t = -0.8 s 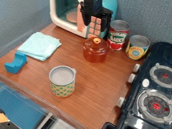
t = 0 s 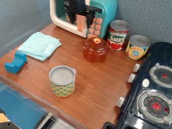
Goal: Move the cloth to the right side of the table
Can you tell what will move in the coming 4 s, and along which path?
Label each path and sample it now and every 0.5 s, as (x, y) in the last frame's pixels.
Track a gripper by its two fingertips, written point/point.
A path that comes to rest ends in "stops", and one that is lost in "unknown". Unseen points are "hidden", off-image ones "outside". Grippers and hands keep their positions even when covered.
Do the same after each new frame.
light blue cloth: (40, 46) (40, 46) (40, 46) (40, 46) (51, 53) (67, 62) (86, 72) (96, 79) (100, 84)
orange lidded pot: (96, 50) (96, 50) (96, 50) (96, 50) (96, 50) (97, 50) (103, 50) (105, 50) (105, 50)
black robot gripper: (73, 23)/(89, 28) (48, 31)/(64, 35) (32, 38)/(49, 41) (31, 44)/(46, 47) (43, 51)/(57, 56) (59, 58)/(72, 65) (78, 66)/(91, 74) (88, 70)/(102, 79) (93, 71)/(107, 80)

